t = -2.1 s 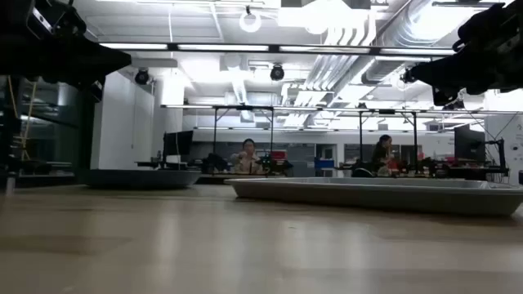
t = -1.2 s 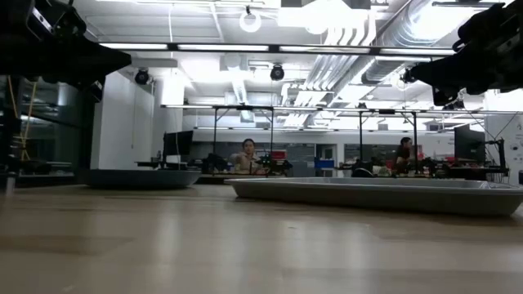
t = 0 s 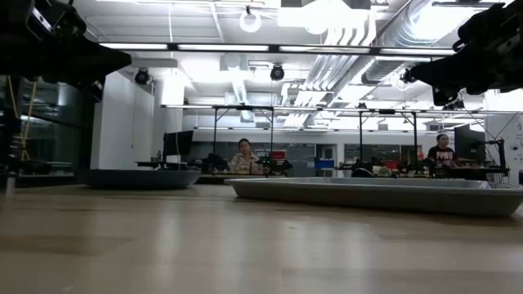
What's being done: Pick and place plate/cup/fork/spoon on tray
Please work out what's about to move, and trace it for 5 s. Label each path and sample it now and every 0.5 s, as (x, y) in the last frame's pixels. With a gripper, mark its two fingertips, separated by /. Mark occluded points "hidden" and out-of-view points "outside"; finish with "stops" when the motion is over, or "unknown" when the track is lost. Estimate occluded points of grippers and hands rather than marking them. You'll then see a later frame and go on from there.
dark blue plate: (138, 179) (138, 179) (138, 179) (138, 179) (138, 179) (138, 179) (138, 179) (138, 179) (138, 179) (147, 169) (155, 160)
robot's left gripper: (131, 60)/(131, 60) (131, 60)/(131, 60) (131, 60)/(131, 60) (131, 60)/(131, 60) (131, 60)/(131, 60) (131, 60)/(131, 60) (134, 37)/(134, 37) (154, 99)/(160, 95) (143, 159)/(153, 159) (136, 182)/(143, 186) (177, 148)/(177, 148)

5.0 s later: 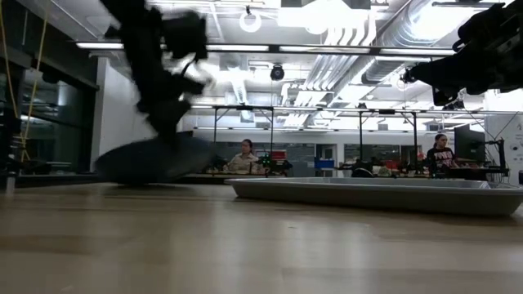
dark blue plate: (155, 160) (266, 133) (354, 153) (381, 168) (369, 180) stops
robot's left gripper: (177, 148)/(177, 148) (282, 92)/(282, 92) (347, 171)/(347, 171) (360, 180)/(360, 180) (370, 179)/(370, 182) (386, 172)/(386, 184) (396, 153)/(397, 165) (317, 88)/(318, 85) (82, 5)/outside outside outside

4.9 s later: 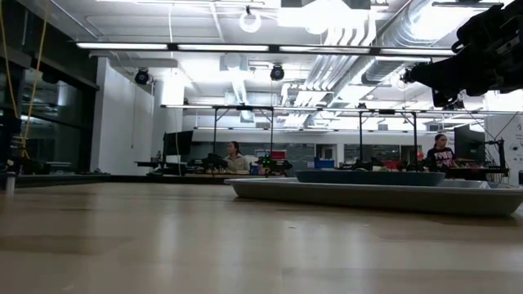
gold faceted cup: hidden hidden hidden (2, 65) (191, 72) (270, 118) (277, 137) (282, 149) stops
robot's left gripper: outside outside outside outside (242, 46)/(242, 46) (264, 121)/(264, 121) (272, 132)/(272, 132) (272, 132)/(273, 132) (274, 129)/(276, 129) (273, 90)/(276, 88) (277, 24)/(280, 13)

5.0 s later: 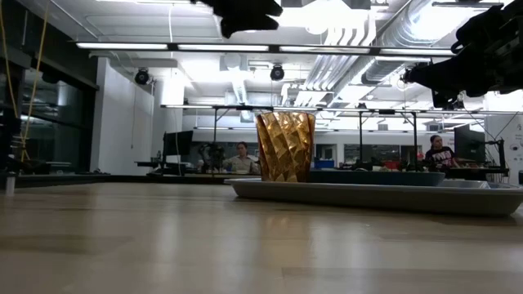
wooden-handled fork: hidden hidden hidden hidden hidden hidden hidden hidden hidden (319, 24) (261, 8)
robot's left gripper: (277, 24)/(280, 13) (248, 14)/(248, 1) (247, 15)/(246, 2) (247, 19)/(247, 6) (247, 33)/(246, 21) (247, 36)/(246, 24) (247, 37)/(247, 27) (247, 43)/(247, 34) (247, 38)/(248, 29) (252, 6)/outside (256, 20)/outside
robot's right gripper: (407, 87)/(407, 87) (407, 88)/(407, 88) (406, 40)/(406, 40) (398, 43)/(395, 56) outside outside outside outside (474, 50)/(474, 50) outside outside

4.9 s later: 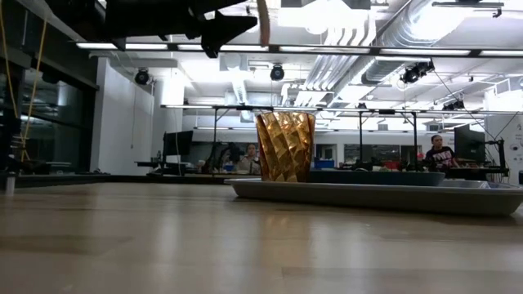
wooden-handled fork: (262, 7) (258, 13) (254, 20) (249, 27) (243, 55) (242, 54) (251, 55) (299, 59) (346, 64) (389, 74) (413, 105)
robot's left gripper: (257, 19)/outside (271, 23)/(271, 9) (271, 33)/(271, 31) (256, 64)/(257, 62) (237, 95)/(237, 94) (236, 94)/(236, 93) (237, 94)/(237, 93) (241, 89)/(243, 86) (251, 29)/(247, 19) (256, 2)/outside (253, 27)/(255, 17)
robot's right gripper: outside outside outside outside (288, 22)/(293, 29) (277, 18)/(283, 26) (267, 30)/(273, 36) (284, 31)/(284, 31) outside (378, 37)/(378, 37) (394, 72)/(394, 72)

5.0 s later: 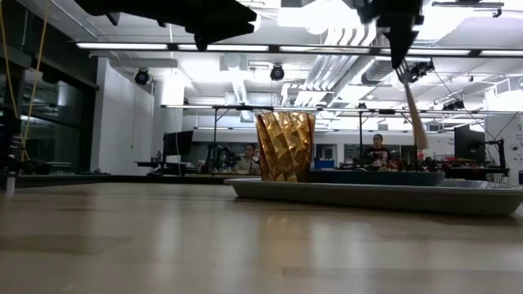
wooden-handled fork: (413, 105) (439, 142) (431, 167) (422, 178) (418, 183) stops
robot's left gripper: (253, 27)/(255, 17) (252, 12)/outside outside outside outside outside outside (243, 19)/(243, 5) (244, 33)/(244, 23) (231, 34)/(229, 21) outside
robot's right gripper: (394, 72)/(394, 72) (406, 115)/(406, 115) (385, 151)/(385, 151) (370, 177)/(370, 177) (358, 176)/(358, 176) (356, 175)/(356, 176) (359, 172)/(359, 172) (338, 112)/(338, 115) (362, 76)/(359, 81) (481, 28)/(481, 38) outside

